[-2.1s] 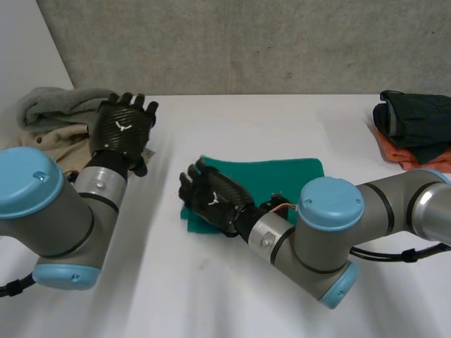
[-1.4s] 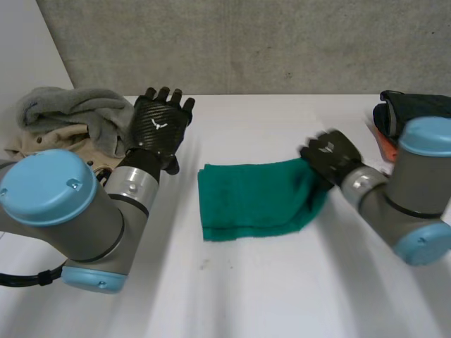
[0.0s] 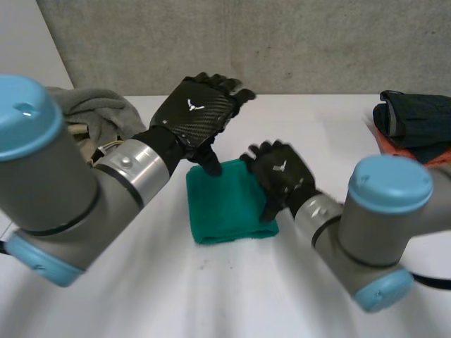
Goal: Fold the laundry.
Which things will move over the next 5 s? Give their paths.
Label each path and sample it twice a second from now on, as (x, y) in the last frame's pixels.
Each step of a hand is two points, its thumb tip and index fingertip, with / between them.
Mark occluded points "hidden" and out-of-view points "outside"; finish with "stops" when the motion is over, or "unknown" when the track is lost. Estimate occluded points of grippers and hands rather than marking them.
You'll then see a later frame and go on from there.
green towel: (230, 202) (229, 199) (225, 188) (231, 179) (237, 171) (238, 168) (233, 158) (360, 36) (432, 110) (443, 68) (427, 102)
left robot hand: (216, 172)/(252, 95) (218, 179)/(265, 102) (218, 180)/(264, 101) (212, 176)/(256, 98) (206, 172)/(248, 95) (204, 171)/(245, 95) (198, 168)/(238, 92) (190, 158)/(228, 80) (195, 165)/(234, 86) (199, 163)/(240, 82) (200, 165)/(240, 85)
right robot hand: (266, 219)/(244, 158) (248, 237)/(230, 183) (241, 211)/(224, 167) (263, 200)/(241, 158) (286, 189)/(259, 148) (278, 185)/(251, 149) (268, 159)/(247, 133) (391, 25)/(377, 8) outside outside outside

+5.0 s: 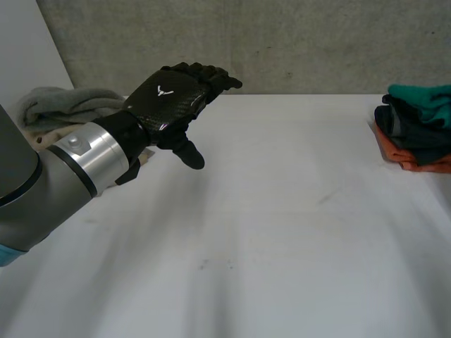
green towel: (427, 102) (433, 49) (425, 103) (424, 110) (425, 108) (425, 108) (425, 108) (425, 108) (425, 108) (425, 108) hidden
gray towel: (85, 117) (85, 117) (85, 117) (85, 117) (95, 123) (146, 151) (198, 179) (229, 196) (231, 195) (246, 170) (252, 159)
left robot hand: (200, 165)/(240, 85) (200, 165)/(240, 85) (202, 169)/(242, 90) (204, 164)/(244, 82) (183, 128)/(212, 40) (201, 141)/(230, 56) (218, 154)/(247, 73) (190, 157)/(217, 88) (177, 185)/(198, 151) (186, 149)/(210, 114) (166, 132)/(190, 89)
right robot hand: outside outside outside outside outside outside outside (338, 200)/(318, 141) (279, 238)/(263, 186) (295, 164)/(280, 129) (331, 112)/(306, 67)

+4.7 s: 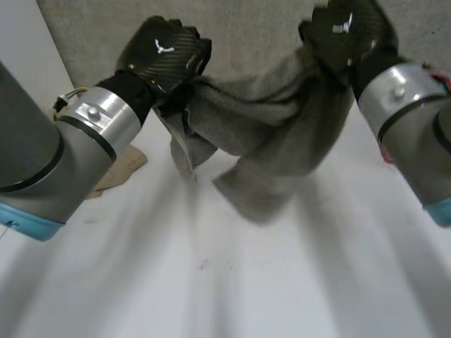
gray towel: (262, 127) (246, 180) (237, 208) (241, 99) (234, 56) (239, 161) (241, 186) (251, 180) (265, 173) (273, 172) (271, 180)
left robot hand: (179, 105)/(205, 62) (157, 150)/(181, 108) (144, 177)/(167, 132) (127, 72)/(144, 50) (134, 77)/(148, 56) (145, 183)/(163, 148) (155, 192)/(169, 158) (149, 171)/(161, 143) (138, 149)/(150, 126) (130, 148)/(142, 126) (124, 179)/(141, 149)
right robot hand: (328, 76)/(304, 37) (333, 135)/(308, 88) (326, 191)/(292, 149) outside (337, 113)/(324, 88) (339, 183)/(325, 157) (349, 205)/(334, 178) (362, 177)/(346, 149) (377, 140)/(358, 111) (384, 139)/(363, 106) (381, 192)/(357, 150)

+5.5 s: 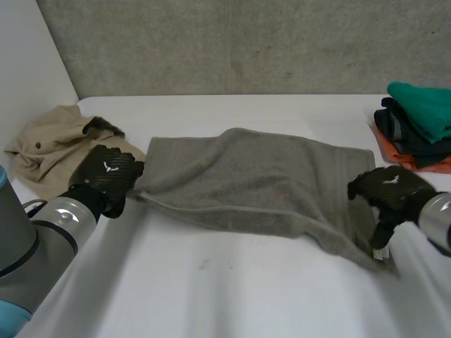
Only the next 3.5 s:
gray towel: (270, 188) (271, 190) (270, 190) (267, 207) (264, 224) (263, 233) (264, 209) (264, 201)
left robot hand: (118, 211)/(140, 173) (117, 184)/(135, 149) (120, 172)/(137, 137) (108, 223)/(135, 186) (96, 274)/(132, 234) (99, 284)/(136, 246) (151, 191)/(171, 152) (156, 185)/(176, 131)
right robot hand: (377, 244)/(351, 195) (378, 280)/(354, 232) (352, 280)/(339, 242) (383, 285)/(363, 247) (415, 289)/(387, 253) (430, 265)/(401, 232) (386, 181)/(371, 153) (385, 209)/(369, 173)

